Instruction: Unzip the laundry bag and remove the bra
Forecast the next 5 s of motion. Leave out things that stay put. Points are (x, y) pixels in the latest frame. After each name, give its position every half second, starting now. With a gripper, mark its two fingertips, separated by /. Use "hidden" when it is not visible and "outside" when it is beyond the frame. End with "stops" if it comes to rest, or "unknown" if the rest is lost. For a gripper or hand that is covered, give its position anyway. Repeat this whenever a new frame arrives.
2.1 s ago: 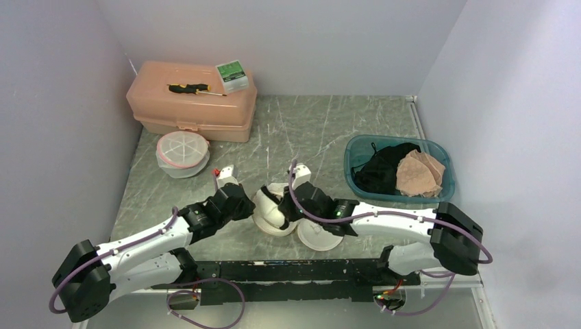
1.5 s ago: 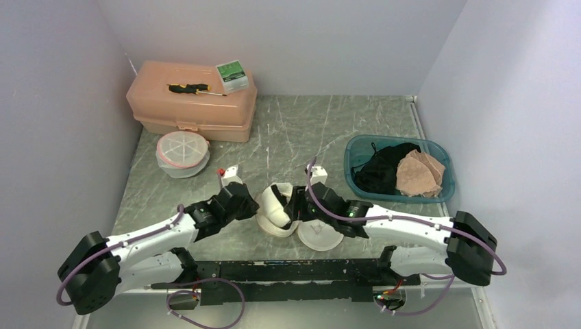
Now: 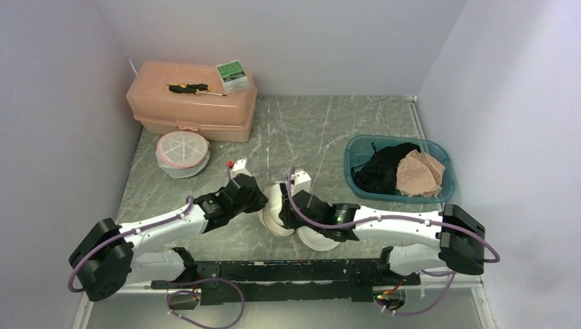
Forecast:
cream mesh laundry bag with round lid: (299, 219) (299, 219) (300, 219) (300, 219) (300, 219) (300, 219) (300, 219) (298, 218) (297, 217) (294, 210) (294, 204)
white bra with black straps: (279, 204) (280, 203) (281, 204) (280, 204) (280, 204) (279, 206) (281, 204) (284, 203) (287, 202) (290, 198) (314, 174)
robot's right gripper: (280, 214)/(285, 212) (283, 209)/(292, 207) (283, 211)/(297, 208) (280, 213)/(297, 211) (282, 212)/(300, 211) (279, 214)/(291, 213) (285, 209)/(285, 209) (290, 208)/(290, 208) (293, 214)/(293, 214) (297, 201)/(297, 201) (304, 185)/(304, 185)

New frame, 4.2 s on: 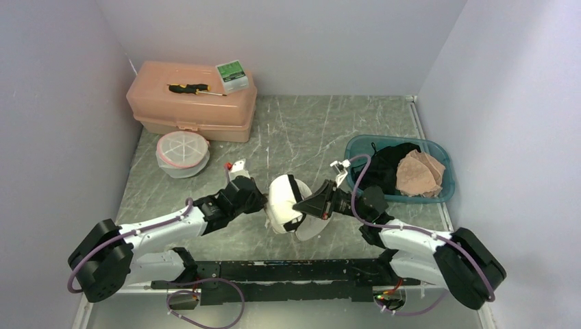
cream mesh laundry bag with round lid: (296, 216) (291, 205) (296, 204) (298, 204) (296, 204) stops
white bra with black straps: (288, 202) (292, 194) (335, 156) (375, 140) (392, 159) (383, 171) (379, 171) (376, 168) stops
robot's left gripper: (265, 199)/(265, 199) (262, 200)/(262, 200) (258, 202)/(258, 202) (250, 201)/(250, 201) (248, 200)/(248, 200) (249, 199)/(249, 199) (248, 199)/(248, 199) (249, 199)/(249, 199) (250, 199)/(250, 199) (248, 201)/(248, 201) (243, 199)/(246, 199)
robot's right gripper: (293, 206)/(293, 205) (301, 197)/(301, 197) (312, 174)/(312, 174) (387, 142)/(387, 142) (395, 161)/(396, 161) (386, 170)/(386, 170) (364, 166)/(380, 170) (385, 157)/(390, 160) (377, 163)/(377, 165) (376, 151)/(379, 159) (328, 159)/(342, 157)

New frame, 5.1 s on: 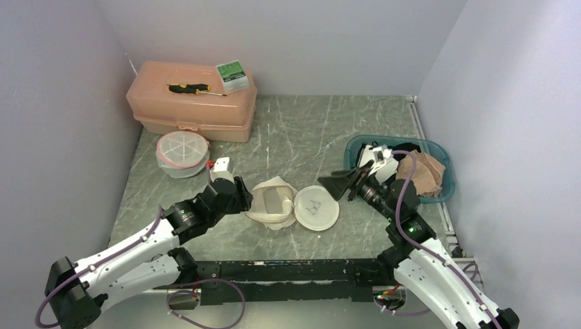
cream mesh laundry bag with round lid: (292, 204) (291, 204) (291, 204) (292, 204) (290, 204) (286, 204) (283, 192) (292, 170) (291, 176) (290, 183) (290, 190)
robot's left gripper: (239, 197)/(252, 196) (237, 198)/(257, 198) (247, 198)/(254, 198) (255, 196)/(257, 196) (255, 199)/(255, 199) (249, 198)/(249, 198) (245, 190)/(245, 190) (259, 164)/(259, 164) (262, 168)/(262, 168) (264, 173)/(264, 173) (257, 197)/(257, 197)
robot's right gripper: (320, 177)/(332, 172) (316, 213)/(329, 211) (324, 217)/(341, 220) (330, 211)/(344, 216) (325, 208)/(327, 208) (328, 202)/(328, 202) (322, 168)/(322, 168) (333, 150)/(333, 150) (329, 165)/(329, 165) (329, 162)/(329, 162) (328, 168)/(328, 168)

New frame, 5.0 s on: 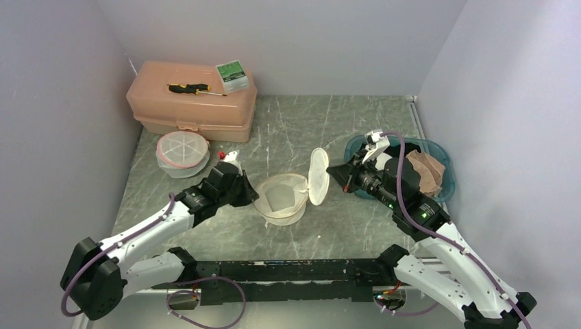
cream mesh laundry bag with round lid: (290, 191) (292, 191) (293, 191) (294, 191) (293, 192) (286, 198) (277, 198) (276, 205) (275, 206) (275, 205) (276, 201)
robot's left gripper: (258, 195)/(258, 195) (249, 172)/(270, 172) (297, 179)/(321, 193) (312, 176)/(334, 190) (322, 184)/(322, 184) (295, 191)/(295, 191) (265, 190)/(265, 190) (261, 199)/(261, 199) stops
robot's right gripper: (328, 168)/(328, 168) (330, 170)/(330, 170) (331, 170)/(332, 170) (331, 170)/(332, 170) (329, 170)/(331, 170) (321, 172)/(339, 169) (307, 196)/(320, 191) (295, 201)/(305, 201) (287, 204)/(295, 206) (286, 205)/(288, 206) (294, 199)/(294, 199)

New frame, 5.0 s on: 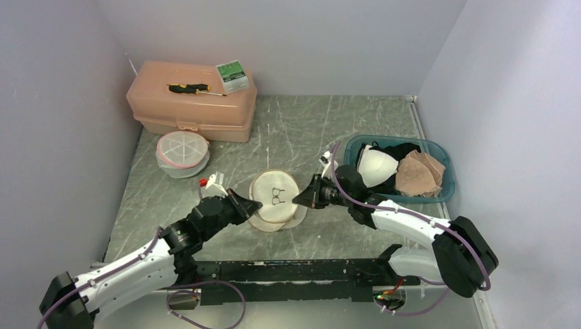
robot's left gripper: (260, 203)/(260, 203) (264, 206)/(264, 206) (240, 212)/(257, 206) (249, 206)/(266, 204) (259, 204)/(271, 204) (273, 203)/(280, 204) (272, 202)/(276, 202) (270, 200)/(274, 200) (264, 190)/(271, 189) (254, 203)/(261, 202) (252, 207)/(259, 205)
robot's right gripper: (295, 200)/(295, 200) (301, 203)/(302, 203) (310, 204)/(310, 204) (300, 211)/(300, 211) (296, 211)/(304, 210) (301, 197)/(308, 196) (290, 200)/(292, 200) (292, 199)/(295, 199) (300, 198)/(315, 197) (296, 205)/(311, 206) (301, 201)/(309, 202)

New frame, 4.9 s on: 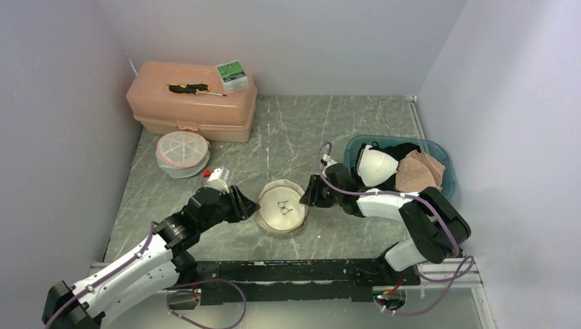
cream mesh laundry bag with round lid: (282, 207) (282, 207) (282, 207) (278, 207) (230, 202) (203, 212) stops
white mesh laundry bag with pink rim: (182, 154) (182, 154) (182, 154) (182, 154) (182, 154) (182, 154) (182, 154) (182, 154) (182, 154) (166, 153) (178, 133)
robot's left gripper: (252, 206)/(259, 205) (248, 221)/(266, 215) (257, 221)/(269, 215) (255, 213)/(255, 213) (213, 217)/(213, 217) (189, 232)/(191, 227) (189, 201)/(208, 181) (168, 173)/(177, 153) (170, 163)/(173, 155) (161, 134)/(161, 134) (227, 121)/(227, 121)
robot's right gripper: (301, 201)/(309, 202) (303, 201)/(317, 203) (309, 199)/(324, 200) (311, 201)/(327, 202) (311, 204)/(326, 204) (310, 207)/(324, 207) (311, 206)/(325, 206) (309, 206)/(322, 205) (308, 207)/(322, 206) (310, 205)/(324, 203) (312, 194)/(327, 189)

